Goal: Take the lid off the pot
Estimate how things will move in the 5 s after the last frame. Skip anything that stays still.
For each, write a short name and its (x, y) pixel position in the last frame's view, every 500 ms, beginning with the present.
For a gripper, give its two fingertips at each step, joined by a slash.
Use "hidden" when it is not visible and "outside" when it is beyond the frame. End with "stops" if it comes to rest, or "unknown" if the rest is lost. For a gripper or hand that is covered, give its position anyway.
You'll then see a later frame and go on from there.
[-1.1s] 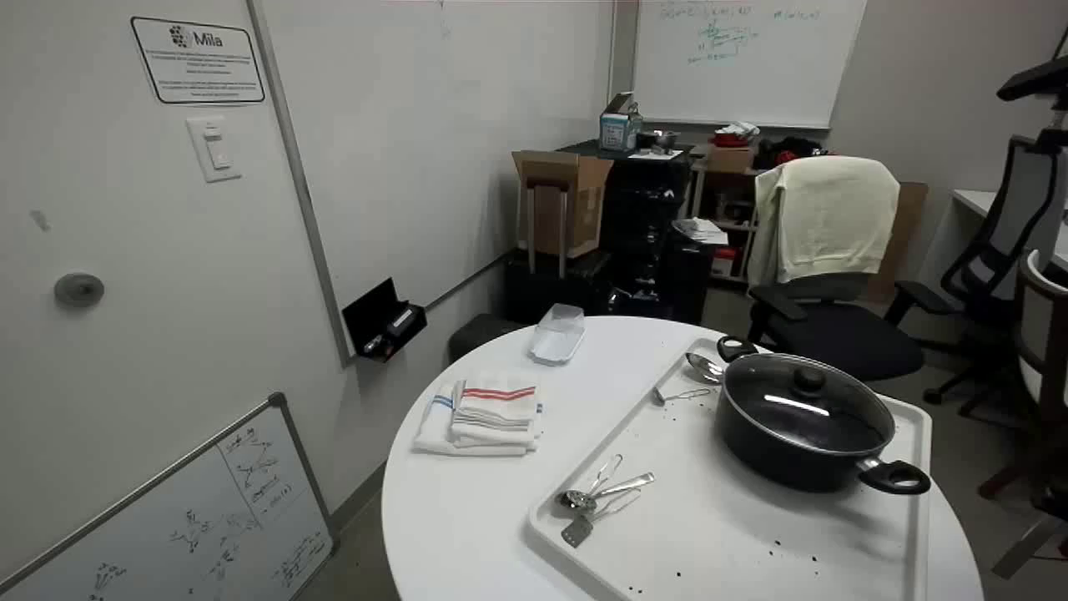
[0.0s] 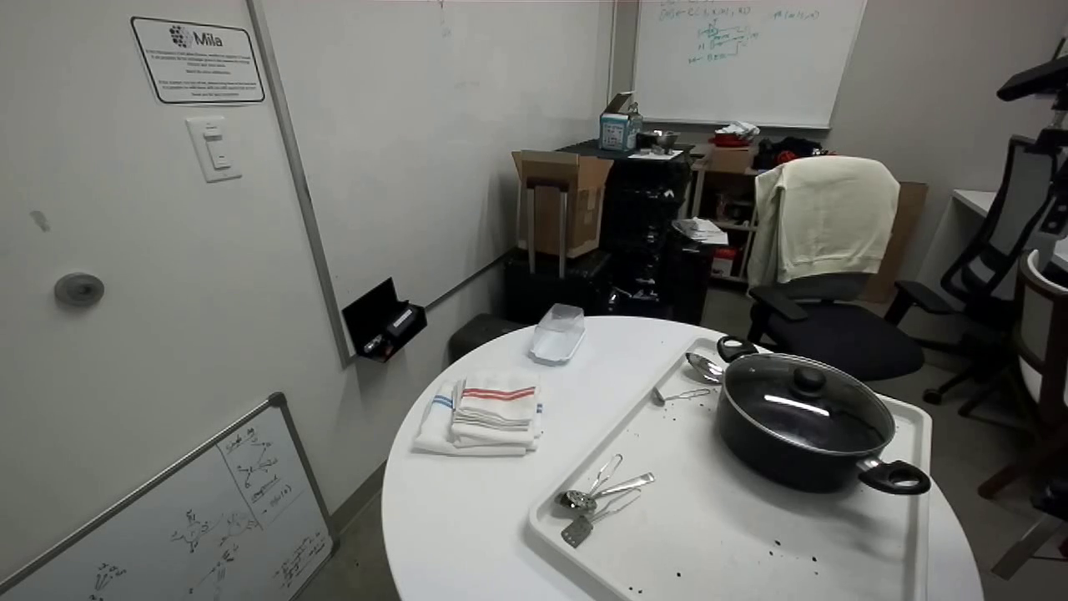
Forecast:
glass pot lid with black knob: (808, 402) (808, 402) (808, 402) (808, 402) (808, 402) (808, 402) (808, 402) (809, 401) (809, 401) (809, 396) (799, 374)
gripper: outside/(1043, 237) (997, 242)/(966, 256) (921, 269)/(893, 285) (872, 301)/(844, 320) (847, 331)/(821, 352) (833, 350)/(807, 371) (827, 361)/(802, 384) (820, 369)/(801, 388) (814, 373)/(801, 385) (814, 367)/(801, 380) (805, 345)/(792, 357)

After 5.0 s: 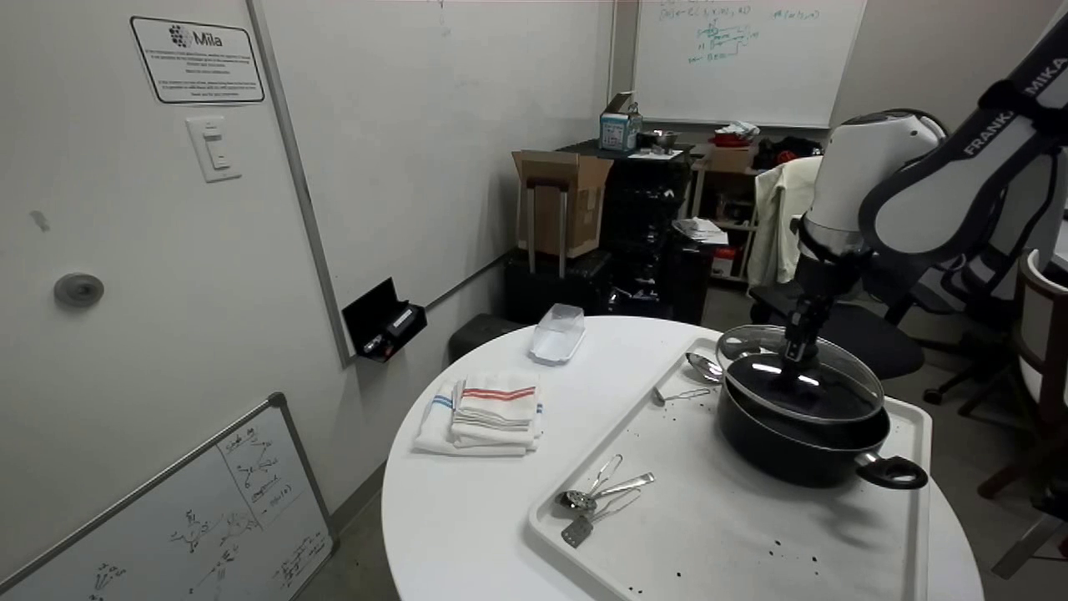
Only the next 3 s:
glass pot lid with black knob: (799, 374) (785, 407) (770, 439) (766, 479) (769, 523) (766, 537) (762, 543)
gripper: (805, 345)/(792, 357) (790, 355)/(782, 371) (765, 390)/(765, 414) (756, 435)/(763, 466) (759, 476)/(767, 509) (756, 498)/(764, 531) (754, 509)/(762, 543)

